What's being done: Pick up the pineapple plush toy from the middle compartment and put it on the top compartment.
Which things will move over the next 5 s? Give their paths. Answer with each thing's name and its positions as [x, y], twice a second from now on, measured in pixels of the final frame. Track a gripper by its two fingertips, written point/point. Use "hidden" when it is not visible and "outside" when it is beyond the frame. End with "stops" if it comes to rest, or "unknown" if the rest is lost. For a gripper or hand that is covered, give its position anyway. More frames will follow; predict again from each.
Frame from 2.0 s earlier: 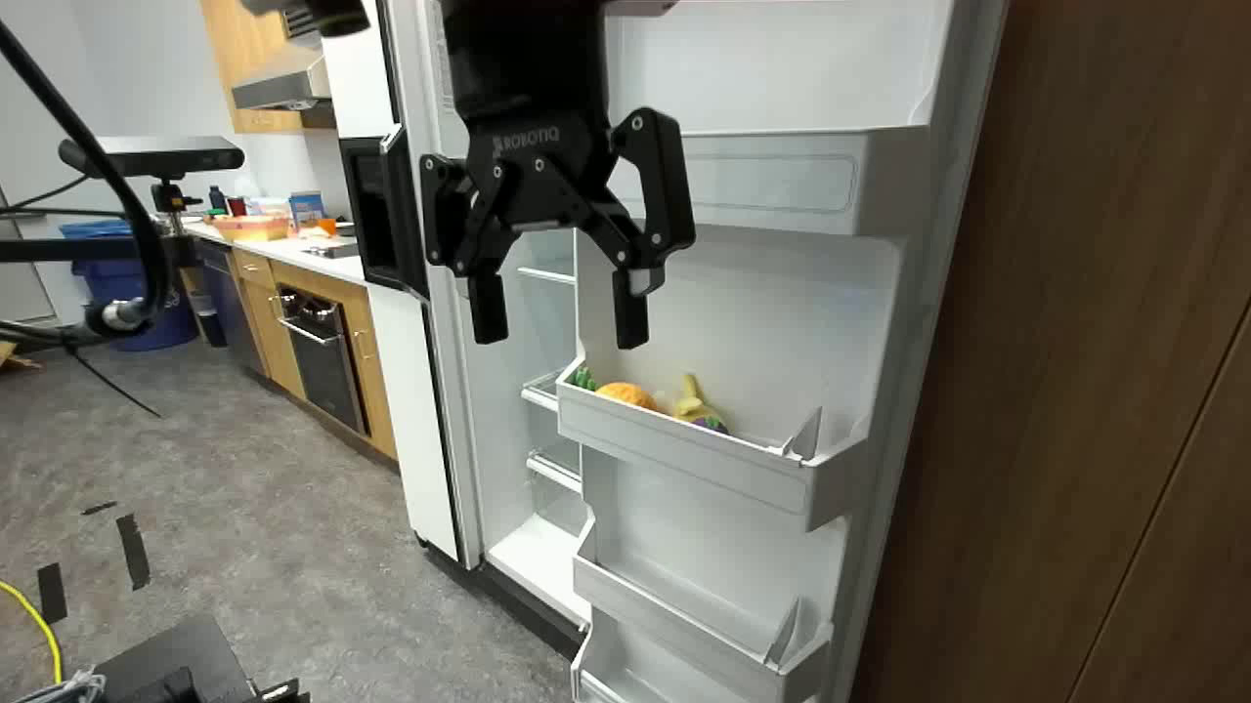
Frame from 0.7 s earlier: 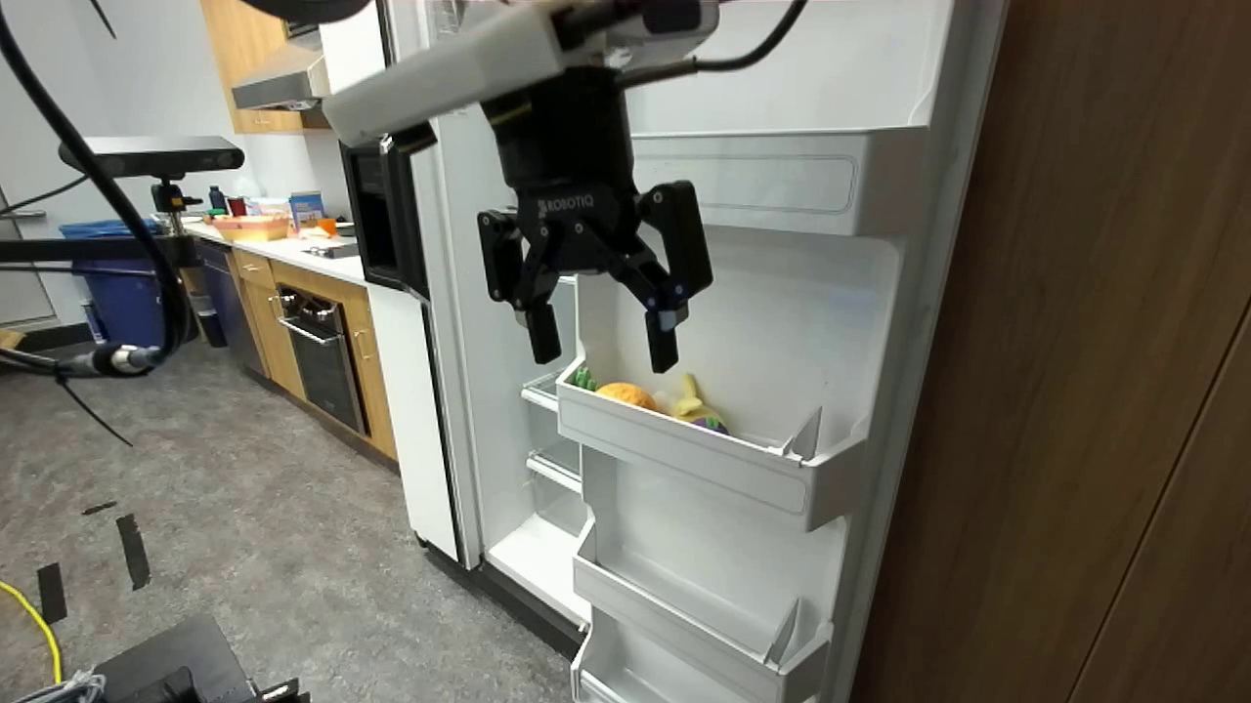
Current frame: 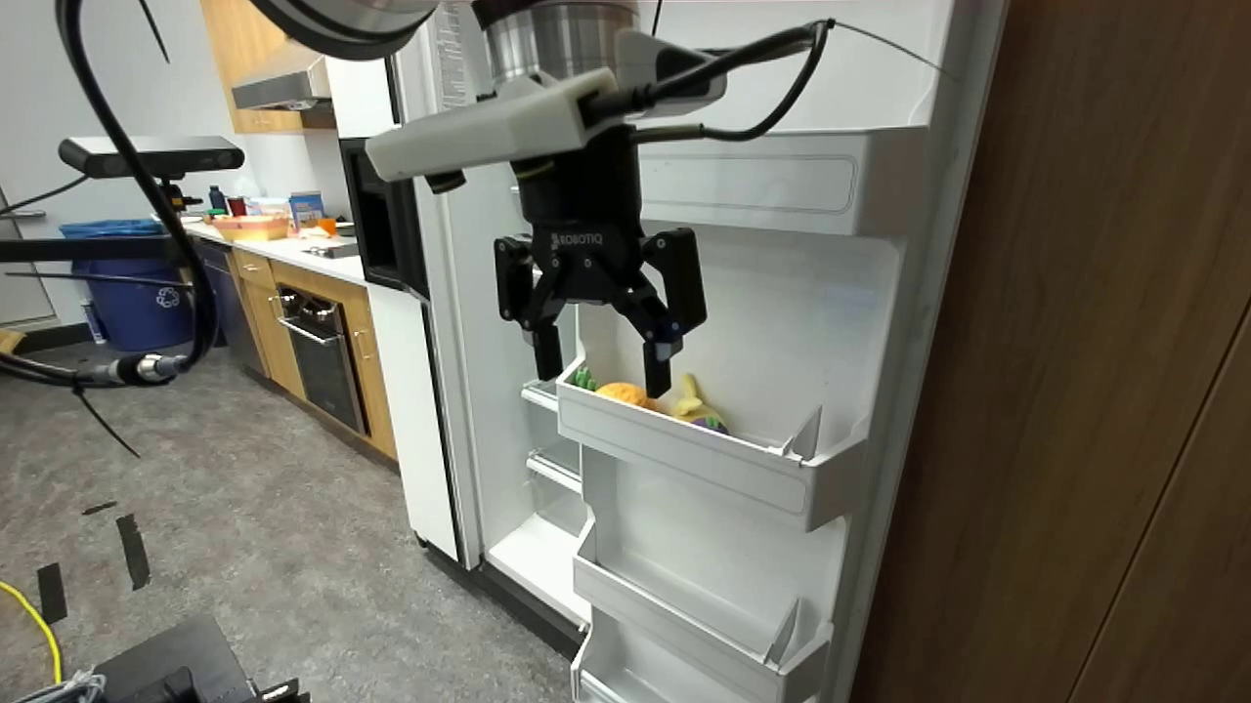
gripper: [656, 393]/[557, 379] [672, 370]/[584, 362] [637, 366]/[564, 363] [627, 379]/[556, 376] [627, 380]/[556, 376] [621, 360]/[560, 359] [625, 371]/[569, 374] [643, 371]/[590, 374] stops

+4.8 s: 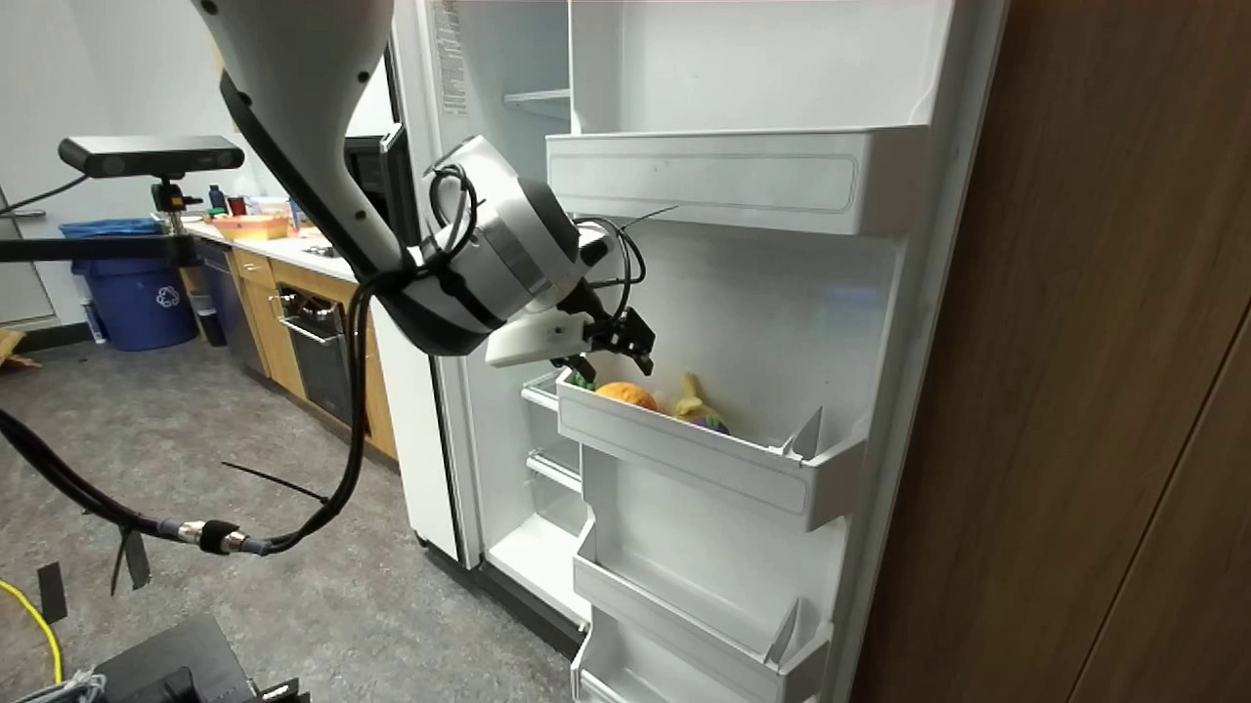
pineapple plush toy: [618, 404] [618, 404] [621, 404] [645, 408] [653, 403] [646, 392] [619, 374] [585, 353] [538, 327] [517, 279] [502, 218]
purple plush toy: [710, 430] [710, 430] [710, 430] [719, 433] [737, 436] [751, 436] stops
gripper: [645, 372]/[593, 379] [643, 385]/[593, 391] [648, 394]/[599, 396] [646, 403]/[621, 403] [650, 406]/[648, 406] [653, 371]/[650, 371] [610, 352]/[607, 353] [565, 350]/[562, 350] [531, 306]/[528, 307] [518, 257]/[515, 258] [488, 211]/[483, 211]

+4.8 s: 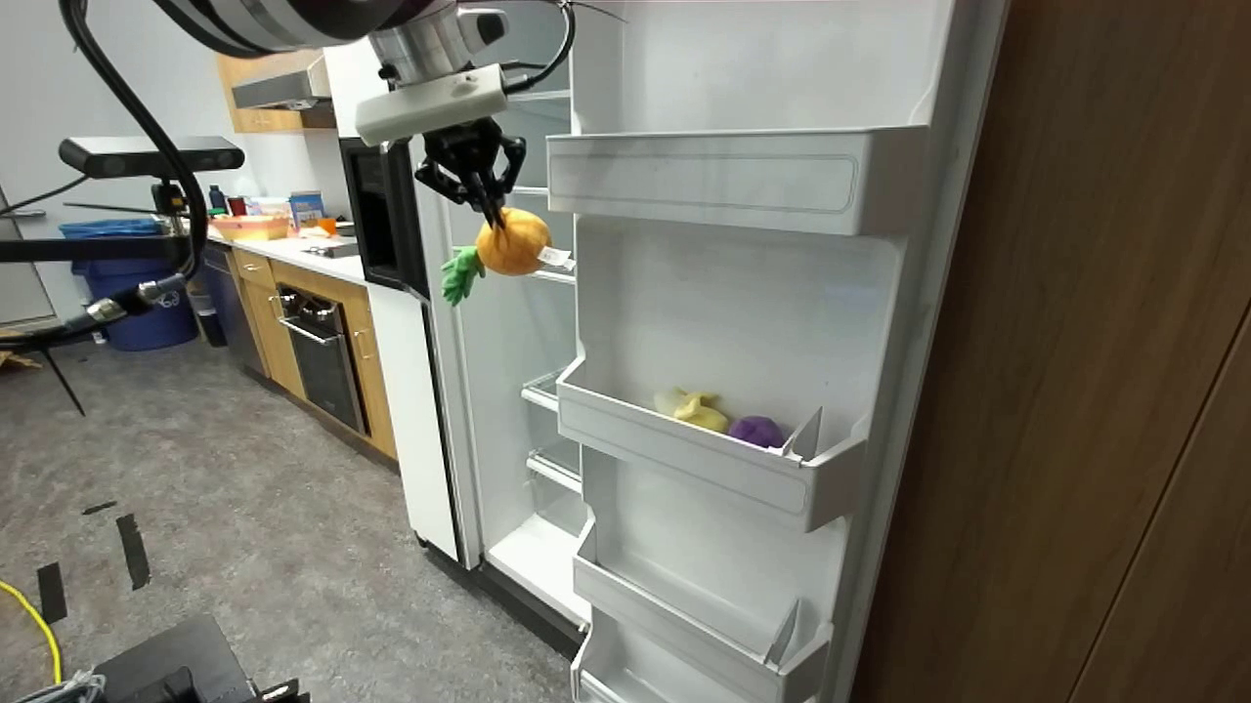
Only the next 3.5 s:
pineapple plush toy: [502, 248] [501, 172] [540, 98] [633, 50] [699, 105] [704, 129] stops
gripper: [504, 225]/[500, 226] [497, 166]/[493, 167] [537, 64]/[533, 66] [643, 9]/[639, 11] [691, 71]/[678, 79] [649, 70]/[601, 95] [596, 47]/[532, 82] [527, 67]/[454, 97]

